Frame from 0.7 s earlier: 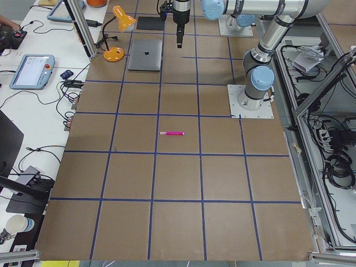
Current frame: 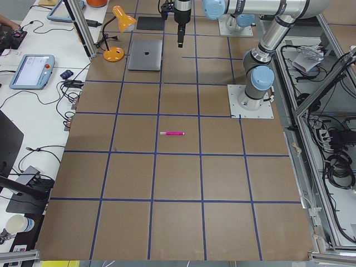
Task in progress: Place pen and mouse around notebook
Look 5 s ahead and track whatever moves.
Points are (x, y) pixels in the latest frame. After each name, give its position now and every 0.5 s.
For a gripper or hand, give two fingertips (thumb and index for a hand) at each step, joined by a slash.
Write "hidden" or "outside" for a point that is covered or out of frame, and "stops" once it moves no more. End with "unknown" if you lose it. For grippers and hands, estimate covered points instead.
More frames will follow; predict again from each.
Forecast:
white computer mouse: hidden hidden (176, 6) (176, 6) (176, 6) (176, 6) (175, 5) (174, 4) (173, 3) (164, 10) (154, 17)
right gripper: (180, 47)/(180, 43) (182, 49)/(182, 45) (183, 51)/(183, 48) (183, 67)/(183, 62) (181, 91)/(181, 86) (180, 115)/(180, 109) (179, 127)/(179, 121) (178, 133)/(178, 126) (177, 138)/(177, 132) stops
left gripper: outside outside outside outside outside (177, 8)/(177, 3) (177, 7)/(177, 3) (175, 7)/(175, 2) (174, 6)/(174, 2) (164, 13)/(164, 8) (154, 20)/(154, 15)

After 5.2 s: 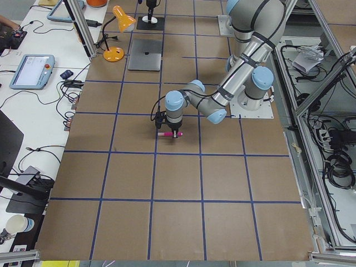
pink pen: (170, 134) (161, 118) (154, 102) (160, 85) (166, 67) (169, 60) (170, 57) (172, 54) (169, 56) stops
right gripper: (175, 137)/(175, 133) (166, 120)/(166, 117) (160, 103)/(158, 100) (165, 84)/(163, 82) (169, 65)/(167, 64) (172, 57)/(169, 56) (173, 55)/(170, 53) (175, 52)/(171, 51) (176, 51)/(166, 47) (169, 54)/(169, 50) (162, 57)/(165, 53)
human hand: (19, 27)/(18, 31) (19, 27)/(18, 31) (19, 27)/(18, 31) outside outside outside outside outside outside (18, 26)/(16, 29) (14, 21)/(17, 21)

